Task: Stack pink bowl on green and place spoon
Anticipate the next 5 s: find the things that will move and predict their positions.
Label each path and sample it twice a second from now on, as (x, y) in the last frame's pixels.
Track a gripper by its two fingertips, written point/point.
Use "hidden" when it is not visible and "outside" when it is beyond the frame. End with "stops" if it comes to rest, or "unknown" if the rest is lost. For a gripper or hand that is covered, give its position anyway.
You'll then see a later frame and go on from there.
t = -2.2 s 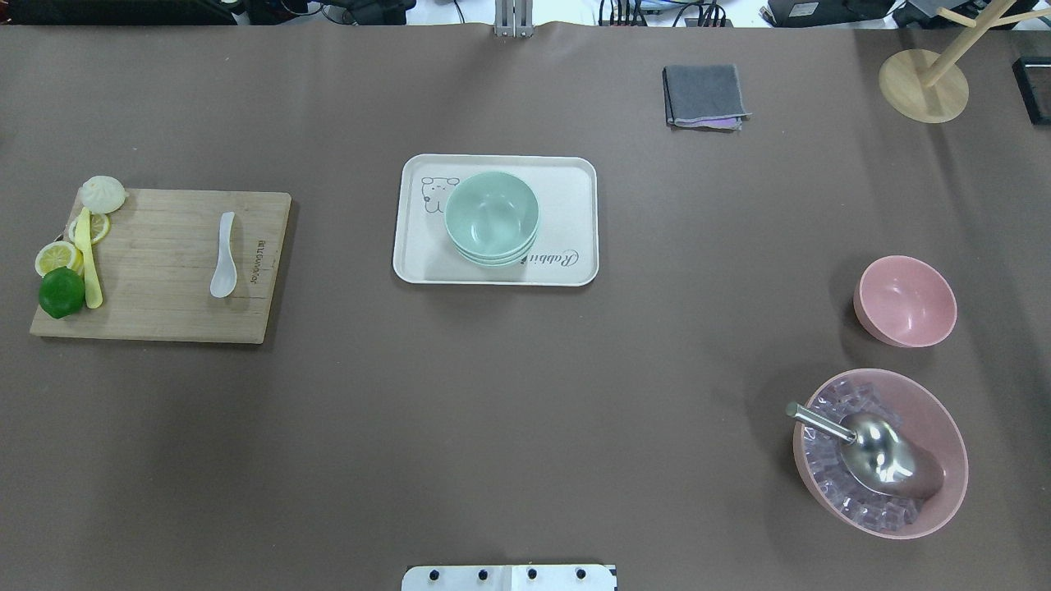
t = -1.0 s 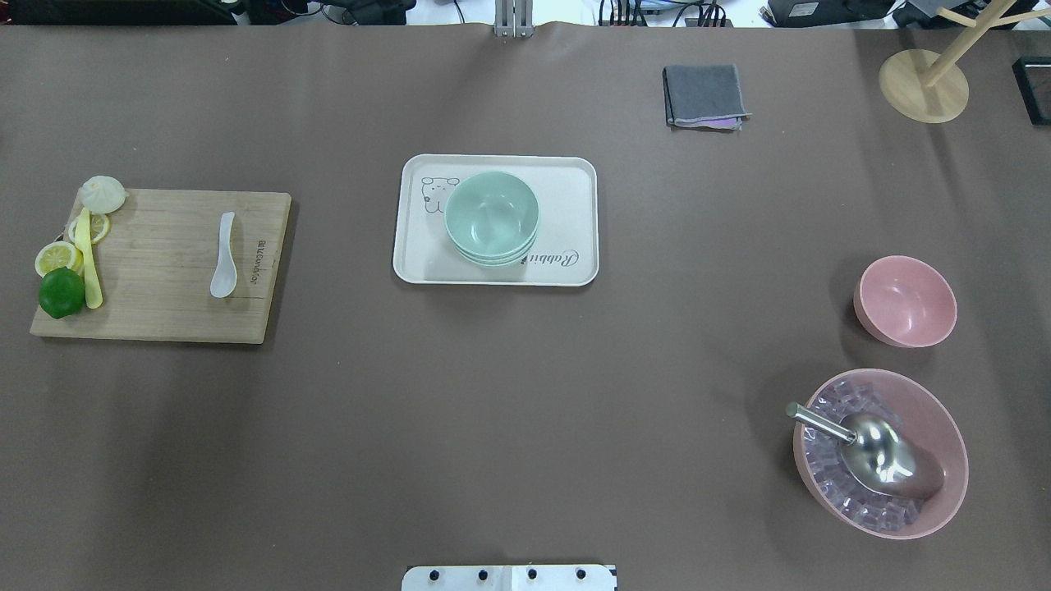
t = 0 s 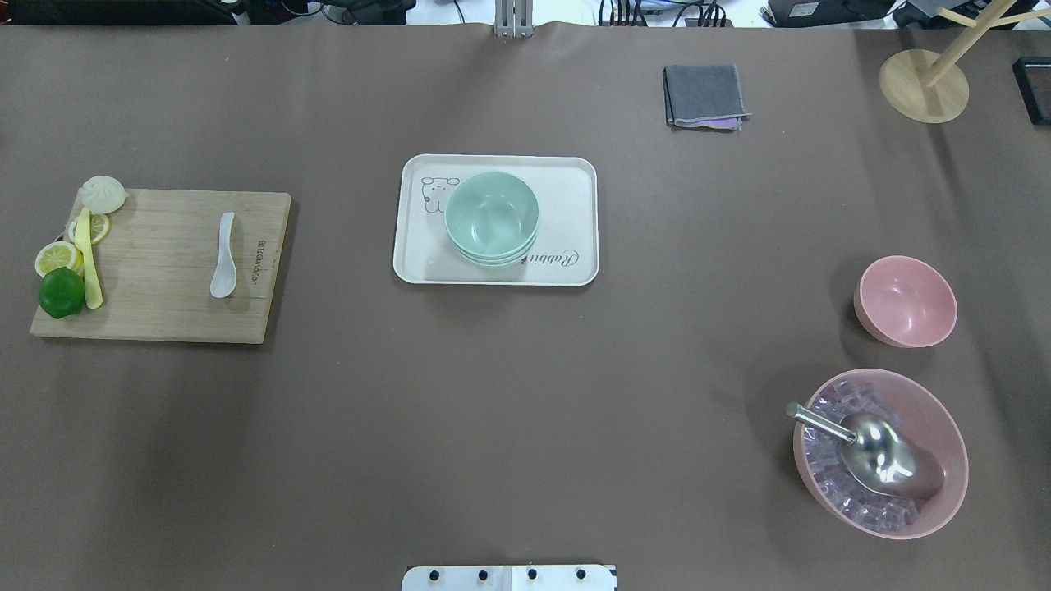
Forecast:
small pink bowl: (905, 302) (905, 302) (905, 302) (901, 303) (887, 302) (844, 263) (693, 177) (526, 172) (486, 180) (482, 193) (488, 210)
robot's left gripper: outside outside outside outside outside outside/(29, 203) (71, 211)/(132, 205) (88, 212)/(148, 205) (128, 230)/(188, 222) (173, 242)/(232, 233) (203, 247)/(249, 241)
robot's right gripper: outside (977, 259)/(1027, 257) (927, 288)/(975, 281) (920, 303)/(949, 299) (914, 303)/(916, 302) (850, 248)/(852, 247) (660, 184)/(663, 184) (547, 187)/(550, 188) (527, 193)/(530, 193) (516, 187)/(536, 190) (541, 145)/(601, 159)

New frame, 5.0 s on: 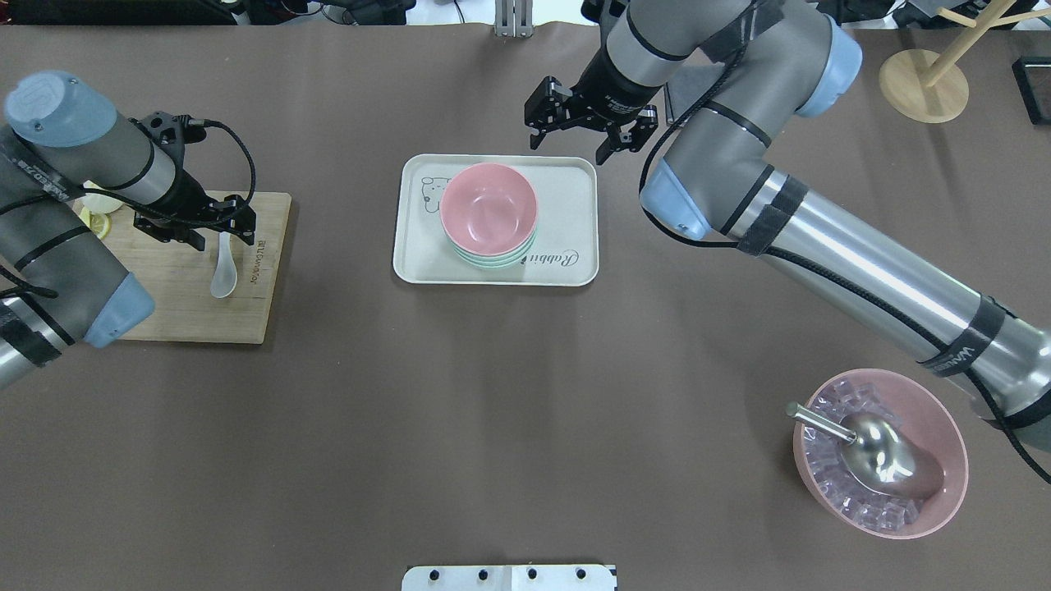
white ceramic spoon: (223, 256) (237, 252) (321, 208) (413, 201) (491, 196) stops
robot's left gripper: (201, 246)/(250, 241) (233, 244)/(242, 242) (321, 200)/(330, 197) (445, 195)/(454, 192) (482, 183)/(491, 180) (421, 189)/(468, 174) (172, 206)/(227, 206) outside/(21, 225) outside outside outside
robot's right gripper: (539, 146)/(599, 160) (581, 139)/(640, 153) (688, 117)/(741, 131) (803, 121)/(853, 129) (881, 137)/(929, 140) (901, 140)/(949, 141) (981, 152)/(1030, 145) outside outside stops

